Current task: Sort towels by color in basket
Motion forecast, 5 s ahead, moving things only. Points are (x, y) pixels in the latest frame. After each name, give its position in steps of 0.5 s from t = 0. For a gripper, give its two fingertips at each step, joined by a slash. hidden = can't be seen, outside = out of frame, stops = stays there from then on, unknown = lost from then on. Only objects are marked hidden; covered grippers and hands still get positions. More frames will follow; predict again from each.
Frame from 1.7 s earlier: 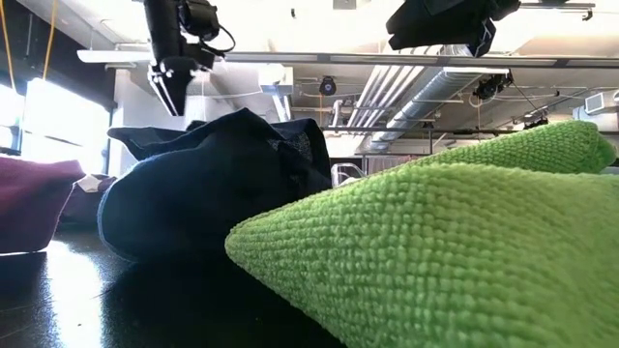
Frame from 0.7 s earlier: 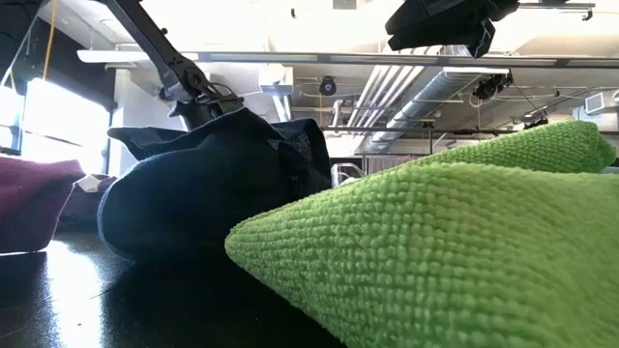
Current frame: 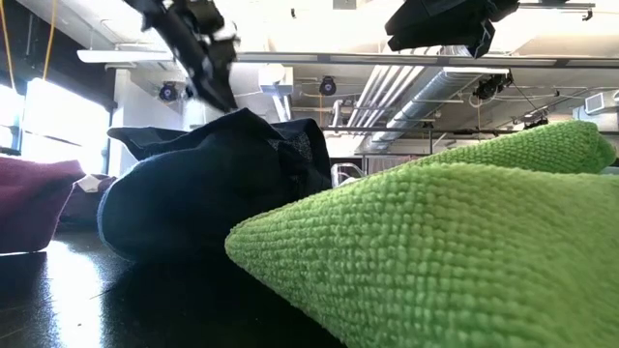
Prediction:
navy blue towel: (215, 189) (215, 189) (215, 189) (211, 211) (314, 198) (350, 148) (347, 151) (344, 154) (256, 140) (213, 101) (227, 128)
left gripper: (228, 113)/(237, 110) (221, 65)/(227, 60) (212, 41)/(215, 35) (207, 39)/(210, 32) (207, 41)/(210, 34) (298, 45)/(305, 34) (310, 93)/(320, 80) (322, 140)/(335, 126) (242, 120)/(256, 110) (207, 86)/(220, 80) (226, 122)/(236, 118)
right gripper: (385, 27)/(389, 44) (335, 62)/(340, 80) (264, 81)/(271, 102) (232, 196)/(244, 206) (340, 186)/(348, 193) (363, 118)/(368, 130) (355, 111)/(360, 124) (348, 104)/(353, 117) (388, 109)/(394, 124) (406, 137)/(411, 147) (403, 150)/(408, 157)

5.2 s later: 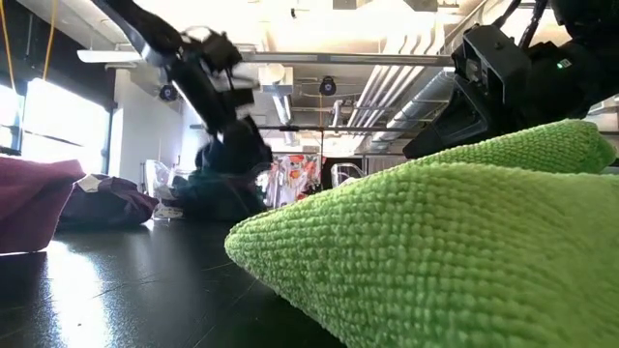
navy blue towel: (235, 155) (238, 162) (241, 168) (243, 177) stops
left gripper: (235, 150)/(245, 147) (239, 153)/(248, 151) (243, 157)/(252, 155) (242, 175)/(251, 173) (232, 156)/(242, 154) (225, 120)/(233, 117) (220, 94)/(227, 89) (204, 99)/(209, 93) (184, 119)/(189, 114) (185, 116)/(190, 111) (190, 109)/(195, 104)
right gripper: (402, 149)/(407, 157) (402, 149)/(407, 157) (402, 149)/(407, 157) (402, 149)/(407, 157) (402, 149)/(407, 157) (392, 116)/(397, 127) (375, 62)/(379, 77) (453, 77)/(462, 86) (567, 141)/(584, 141) (553, 190)/(573, 190) (518, 192)/(528, 192)

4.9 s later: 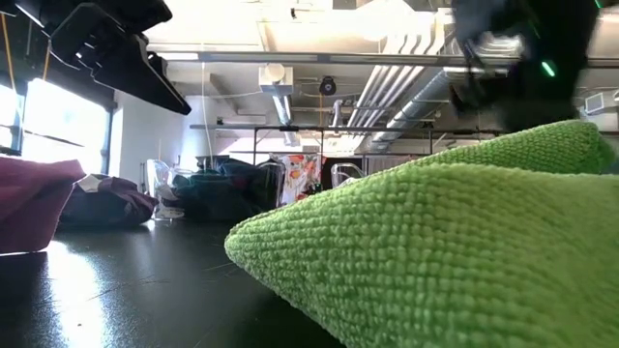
left gripper: (187, 114)/(192, 109) (203, 87)/(208, 81) (219, 59)/(224, 53) (237, 41)/(240, 36) (235, 64)/(238, 58) (223, 81)/(226, 74) stops
right gripper: (527, 193)/(538, 193) (480, 187)/(489, 188) (433, 181)/(440, 182) (400, 171)/(407, 172) (388, 151)/(393, 153) (391, 178)/(397, 180) (396, 167)/(402, 169) (416, 182)/(422, 184) (419, 183)/(425, 183) (409, 178)/(416, 179) (382, 168)/(389, 171)

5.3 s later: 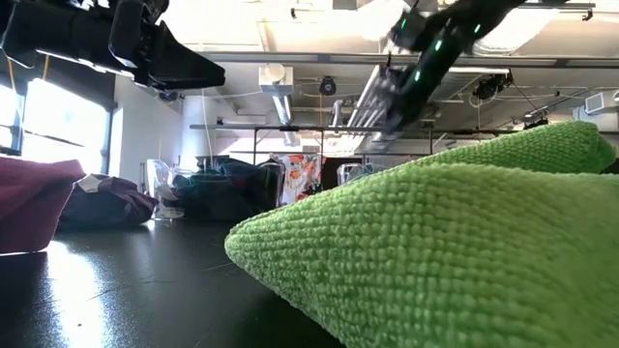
lime green towel: (464, 242) (464, 242) (464, 242) (466, 244) (468, 222) (426, 112) (417, 132) (408, 151) (401, 169) stops
light blue towel: (399, 180) (399, 180) (399, 180) (399, 180) (399, 180) (399, 180) (402, 182) (405, 183) (409, 185) stops
left gripper: (222, 82)/(225, 75) (225, 72)/(227, 64) (204, 0)/(207, 0) (206, 12)/(209, 4) (215, 0)/(218, 0) (243, 12)/(247, 5) (251, 33)/(255, 26) (259, 54)/(263, 48) (265, 73)/(269, 67) (264, 84)/(268, 78) (264, 85)/(268, 79)
right gripper: (381, 135)/(387, 138) (387, 94)/(392, 99) (393, 51)/(393, 85) (459, 184)/(484, 189) (462, 201)/(474, 207) (422, 98)/(430, 102) (404, 107)/(412, 111) (387, 116)/(393, 120) (374, 132)/(379, 136) (375, 175)/(382, 178) (388, 156)/(395, 159)

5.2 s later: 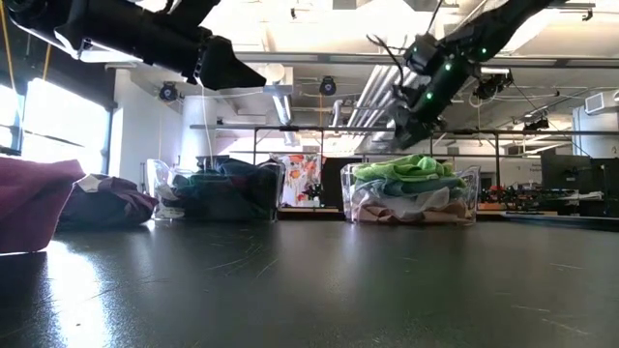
dark purple towel: (104, 202) (104, 202) (104, 202) (104, 202) (104, 203) (99, 208) (214, 138) (236, 149) (226, 169) (222, 163) (221, 167)
left gripper: (264, 85)/(268, 79) (262, 91)/(266, 85) (266, 57)/(270, 52) (142, 131)/(149, 130) (122, 200)/(131, 198) (96, 218)/(104, 217) (198, 122)/(206, 119) (225, 138)/(232, 136) (219, 153)/(226, 151) (226, 137)/(232, 136) (237, 166)/(245, 165)
right gripper: (394, 148)/(400, 151) (396, 167)/(403, 170) (387, 83)/(392, 89) (385, 42)/(382, 61) (366, 24)/(364, 48) (307, 50)/(312, 72) (279, 66)/(287, 85) (276, 81)/(285, 99) (279, 86)/(288, 105) (280, 90)/(289, 109) (280, 95)/(289, 115)

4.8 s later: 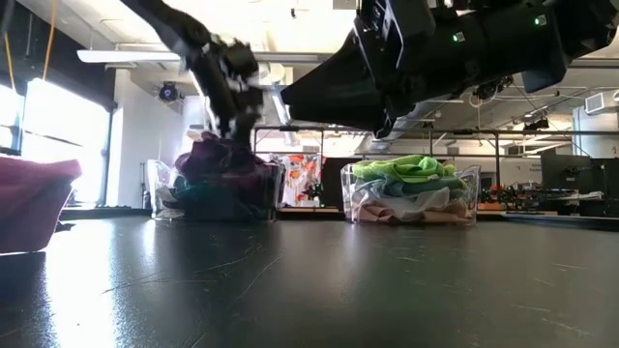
dark purple towel: (222, 164) (219, 171) (220, 168) (220, 172) stops
left gripper: (238, 158)/(246, 156) (236, 180)/(244, 178) (212, 141)/(219, 139) (215, 173)/(222, 171) (211, 159)/(219, 157) (218, 173)/(225, 171) (224, 177)/(232, 175) (239, 161)/(247, 159) (256, 154)/(264, 151) (254, 168)/(261, 165) (251, 183)/(259, 179)
right gripper: (280, 93)/(289, 113) (280, 99)/(289, 118) (281, 99)/(290, 118) (281, 99)/(290, 118) (281, 99)/(289, 118) (282, 101)/(290, 121) (282, 103)/(291, 122) (281, 105)/(290, 123) (282, 107)/(291, 125) (284, 112)/(293, 129) (285, 116)/(295, 134)

